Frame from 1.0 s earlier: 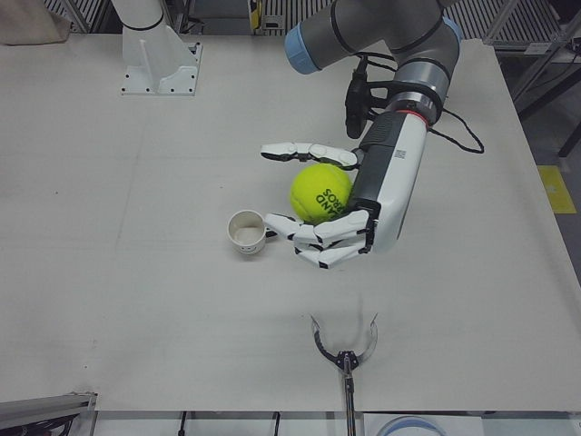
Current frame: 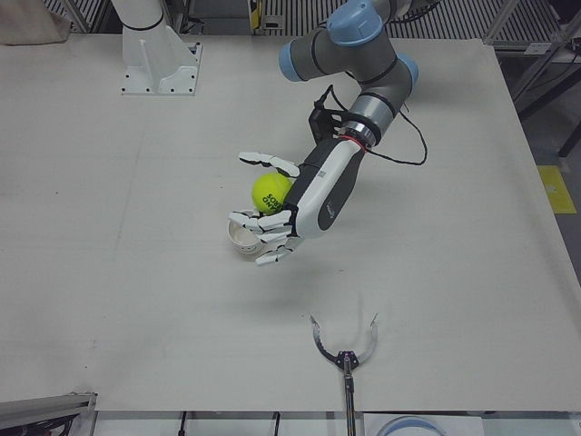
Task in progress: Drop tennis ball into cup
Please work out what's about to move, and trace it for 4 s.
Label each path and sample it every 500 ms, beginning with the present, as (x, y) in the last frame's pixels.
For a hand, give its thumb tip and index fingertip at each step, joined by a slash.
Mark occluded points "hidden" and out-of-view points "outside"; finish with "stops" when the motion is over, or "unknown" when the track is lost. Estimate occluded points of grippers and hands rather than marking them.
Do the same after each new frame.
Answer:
yellow tennis ball: (272, 194) (253, 190) (248, 189) (244, 189) hidden hidden hidden hidden (248, 236)
white robot hand: (240, 157)/(230, 216) (227, 158)/(214, 208) (223, 158)/(208, 215) (220, 157)/(204, 222) (223, 151)/(205, 235) (225, 144)/(207, 248) (244, 138)/(241, 261) (268, 131)/(285, 274) (288, 125)/(322, 285)

